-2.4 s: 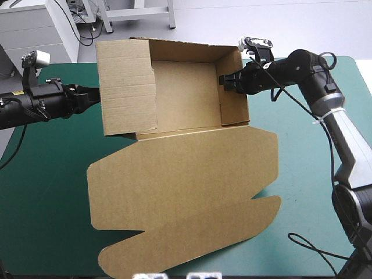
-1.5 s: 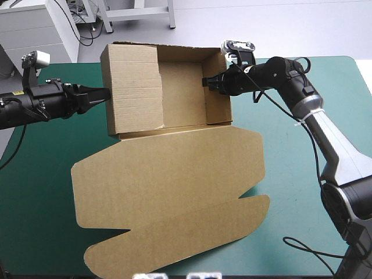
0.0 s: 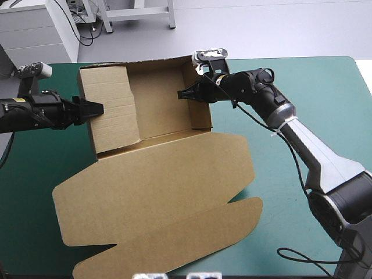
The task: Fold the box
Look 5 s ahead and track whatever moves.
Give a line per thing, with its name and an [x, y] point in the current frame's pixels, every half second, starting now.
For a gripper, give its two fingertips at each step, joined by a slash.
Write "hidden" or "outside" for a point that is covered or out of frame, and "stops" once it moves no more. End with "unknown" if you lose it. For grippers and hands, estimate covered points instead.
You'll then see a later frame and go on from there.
brown cardboard box: [156, 170] [165, 176] [173, 182] [182, 188] [179, 204] [183, 204] [185, 203] stops
left gripper: [103, 106]/[103, 112] [114, 112]/[113, 116] [126, 118]/[123, 121] [138, 123]/[132, 126] [149, 139]/[133, 144] [154, 140]/[138, 148] [155, 134]/[142, 145] [144, 113]/[133, 118] [115, 112]/[104, 105] [91, 148]/[79, 130] [89, 201]/[76, 179]
right gripper: [178, 95]/[189, 96] [183, 101]/[195, 102] [188, 106]/[202, 108] [193, 112]/[208, 114] [195, 135]/[211, 136] [196, 136]/[213, 138] [198, 128]/[215, 131] [202, 101]/[220, 105] [205, 94]/[223, 100] [204, 106]/[222, 112] [200, 120]/[218, 124]

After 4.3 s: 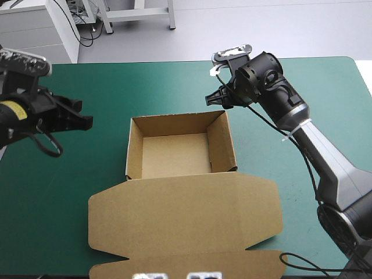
brown cardboard box: [185, 203] [186, 203] [187, 202] [206, 196] [260, 181] [313, 165] [318, 165] stops
left gripper: [92, 122]/[81, 106] [90, 175]/[78, 155] [87, 228]/[74, 204] [86, 261]/[72, 235] [86, 260]/[71, 234] [87, 259]/[71, 234] [87, 259]/[71, 234] [87, 259]/[71, 234] [87, 259]/[71, 234] [87, 256]/[72, 230] [92, 251]/[78, 224]
right gripper: [206, 100]/[224, 107] [202, 113]/[220, 118] [197, 126]/[216, 129] [221, 130]/[237, 133] [294, 117]/[302, 122] [367, 104]/[368, 111] [365, 103]/[371, 112] [357, 94]/[369, 109] [341, 113]/[355, 132] [313, 174]/[337, 188] [300, 231]/[320, 214]

